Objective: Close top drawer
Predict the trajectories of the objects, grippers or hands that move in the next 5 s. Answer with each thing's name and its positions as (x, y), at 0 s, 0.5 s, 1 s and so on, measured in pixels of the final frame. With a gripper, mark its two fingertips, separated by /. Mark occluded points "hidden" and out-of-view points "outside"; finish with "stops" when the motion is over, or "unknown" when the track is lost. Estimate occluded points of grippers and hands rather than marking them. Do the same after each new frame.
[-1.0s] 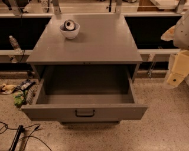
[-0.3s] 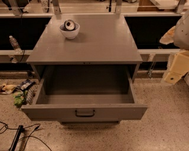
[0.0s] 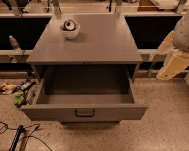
gray top drawer: (85, 93) (85, 93) (85, 93) (85, 93) (85, 93) (85, 93) (85, 93) (85, 90) (86, 86) (86, 83) (86, 81)
robot gripper with yellow fingers: (157, 52)/(159, 77) (146, 79)/(147, 89) (137, 93)/(138, 98) (130, 101)/(130, 105) (122, 109)/(122, 113) (118, 110)/(118, 115) (118, 109)/(118, 114) (117, 108)/(117, 113) (115, 104)/(116, 108) (113, 94)/(113, 99) (111, 90)/(112, 95)

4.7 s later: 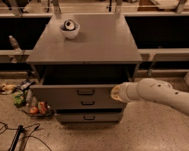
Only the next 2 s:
gray top drawer: (86, 82) (86, 80) (86, 78) stops
robot gripper with yellow fingers: (112, 91)/(112, 96) (111, 89)/(112, 94) (110, 87)/(111, 91) (111, 84)/(111, 89) (115, 83)/(115, 87)

